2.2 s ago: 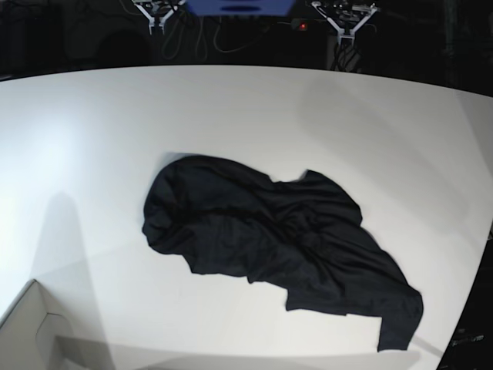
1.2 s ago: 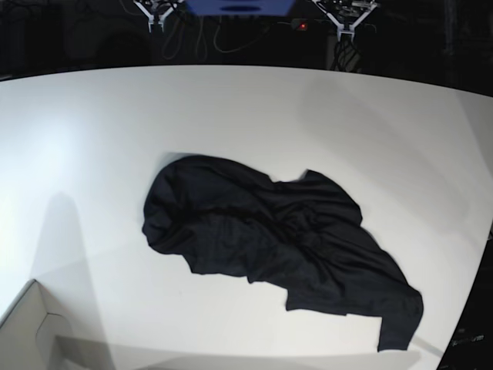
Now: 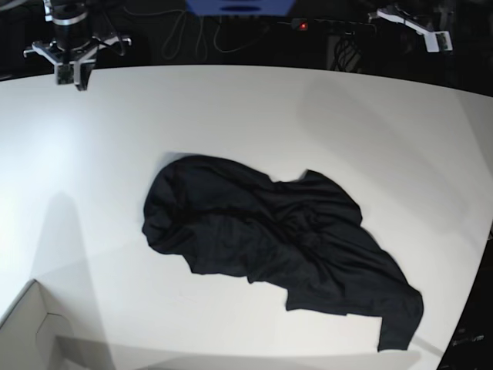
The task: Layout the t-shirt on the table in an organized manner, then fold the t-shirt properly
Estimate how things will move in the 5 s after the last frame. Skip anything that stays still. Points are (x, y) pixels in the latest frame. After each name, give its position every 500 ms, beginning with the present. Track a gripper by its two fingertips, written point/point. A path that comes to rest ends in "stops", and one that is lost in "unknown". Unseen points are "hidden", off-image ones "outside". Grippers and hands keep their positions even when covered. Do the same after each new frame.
black long-sleeve t-shirt: (282, 240) (282, 240) (282, 240) (282, 240) (283, 240) (282, 237) (278, 224) (276, 214) (277, 208) (277, 202) (276, 202)
robot's left gripper: (400, 50)/(400, 50) (408, 58)/(408, 58) (409, 64)/(408, 64) (405, 92)/(388, 96) (428, 114)/(413, 122) (430, 120)/(415, 128) (416, 161)/(401, 169) (362, 181)/(347, 188) (332, 188)/(332, 188) (408, 168)/(408, 168) (472, 140)/(472, 140)
robot's right gripper: (80, 85)/(78, 85) (165, 143)/(156, 145) (179, 181)/(161, 184) (161, 175)/(141, 177) (169, 178)/(145, 181) (172, 178)/(162, 179) (160, 142)/(158, 142) (160, 129)/(158, 129) (160, 129)/(159, 129) (161, 129)/(160, 129) (160, 134)/(158, 134)

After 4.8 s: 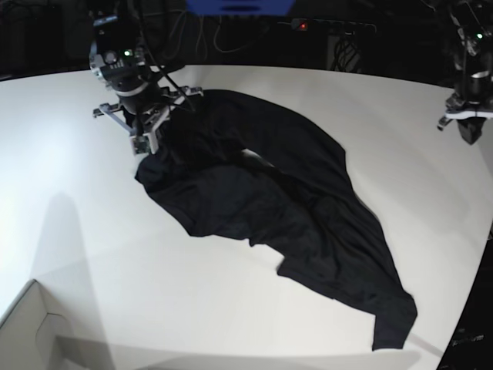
black long-sleeve t-shirt: (276, 202) (276, 202) (276, 202) (276, 202) (276, 202) (278, 201) (284, 201) (287, 201) (287, 196) stops
robot's left gripper: (472, 141)/(472, 141) (394, 172)/(394, 172) (352, 176)/(352, 176) (355, 171)/(347, 174) (360, 170)/(335, 180) (346, 163)/(345, 163) (440, 174)/(439, 175) (469, 163)/(468, 164) (411, 139)/(410, 140) (401, 136)/(398, 136) (437, 130)/(418, 133)
robot's right gripper: (160, 134)/(158, 134) (160, 132)/(158, 132) (160, 126)/(158, 126) (160, 127)/(158, 127) (160, 128)/(158, 128) (160, 128)/(159, 128) (163, 129)/(161, 129) (171, 125)/(169, 125) (167, 112)/(166, 112) stops

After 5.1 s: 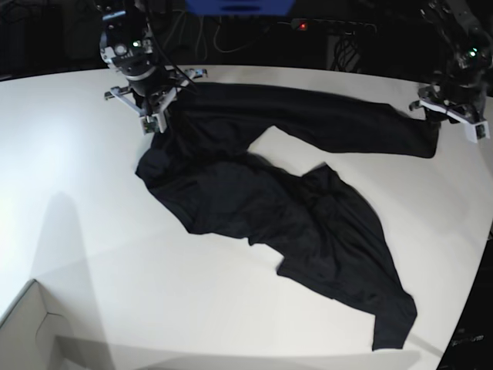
robot's left gripper: (447, 123)/(428, 127) (443, 121)/(427, 127) (440, 127)/(425, 135) (432, 137)/(431, 137) (482, 161)/(481, 161) (452, 158)/(451, 158) (453, 158)/(452, 158) (455, 152)/(454, 152) (455, 150)/(454, 150) (455, 147)/(454, 147) (449, 144)/(448, 145)
robot's right gripper: (166, 111)/(164, 112) (166, 111)/(165, 112) (166, 111)/(164, 111) (166, 111)/(164, 111) (166, 112)/(164, 112) (167, 112)/(165, 112) (183, 106)/(176, 108) (182, 126)/(164, 130) (188, 184)/(165, 193) (210, 203)/(190, 212) (222, 198)/(203, 206)

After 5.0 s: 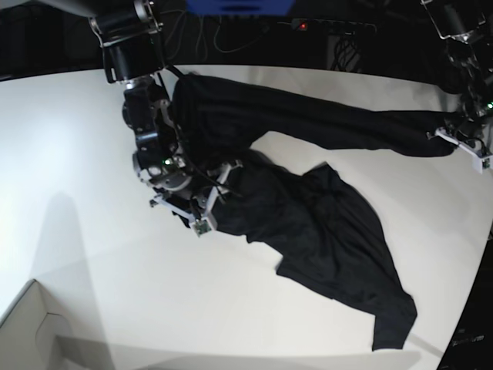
black long-sleeve t-shirt: (292, 189) (292, 189) (292, 189) (292, 189) (292, 189) (281, 196) (267, 205) (251, 210) (239, 210) (230, 212) (227, 210)
robot's left gripper: (449, 144)/(448, 145) (449, 144)/(448, 144) (454, 141)/(453, 141) (452, 141)/(451, 141) (452, 141)/(451, 141) (452, 141)/(451, 141) (452, 141)/(451, 141) (458, 142)/(457, 142) (461, 164)/(460, 164) (472, 165)/(452, 171) (422, 185)/(399, 188)
robot's right gripper: (223, 198)/(203, 206) (212, 231)/(211, 231) (232, 204)/(226, 208) (241, 207)/(218, 220) (239, 206)/(225, 214) (221, 253)/(220, 253) (162, 317)/(161, 317) (83, 288)/(82, 288) (95, 261)/(78, 253) (206, 216)/(181, 220) (178, 174)/(154, 178)

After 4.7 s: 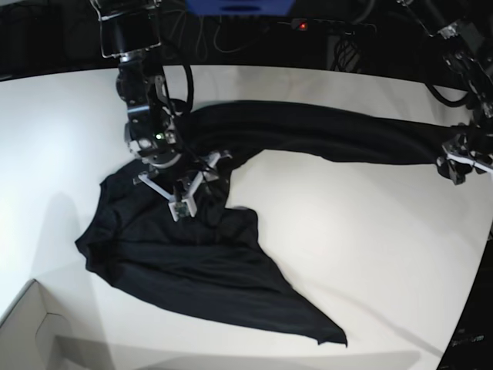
black long-sleeve t-shirt: (230, 212) (226, 208) (216, 202) (228, 196) (240, 191) (249, 187) (256, 185) stops
robot's left gripper: (475, 173)/(455, 181) (342, 200)/(318, 196) (251, 210)/(228, 205) (211, 203)/(204, 201) (312, 208)/(311, 208) (358, 189)/(357, 189) (361, 172)/(360, 173) (380, 167)/(360, 170) (374, 221)/(351, 231) (326, 242)/(324, 243) (311, 306)/(310, 306)
robot's right gripper: (208, 191)/(184, 196) (166, 160)/(142, 164) (148, 159)/(123, 163) (149, 161)/(125, 165) (151, 159)/(127, 163) (149, 160)/(125, 164) (141, 182)/(115, 184) (168, 174)/(143, 179) (169, 155)/(144, 160) (168, 152)/(143, 157) (168, 147)/(144, 151)

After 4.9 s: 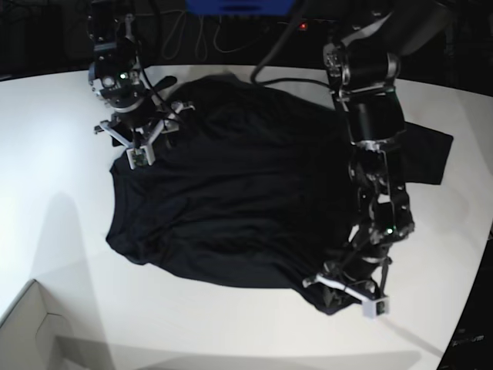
black long-sleeve t-shirt: (257, 183) (252, 182) (248, 180) (246, 180) (248, 181) (259, 183) (274, 182) (288, 181) (297, 180) (297, 179) (301, 179)
robot's left gripper: (329, 296)/(328, 296) (214, 282)/(213, 281) (200, 263)/(184, 243) (331, 247)/(307, 248) (332, 230)/(315, 231) (409, 237)/(407, 238) (442, 167)/(440, 168) (465, 163)/(447, 177) (398, 236)/(376, 240) (391, 233)/(371, 236) (419, 213)/(418, 213)
robot's right gripper: (168, 147)/(144, 151) (161, 142)/(136, 145) (158, 140)/(133, 143) (159, 141)/(135, 145) (158, 141)/(134, 145) (160, 142)/(136, 145) (171, 140)/(146, 145) (172, 138)/(148, 143) (172, 137)/(147, 142) (171, 140)/(147, 145) (172, 146)/(147, 150)

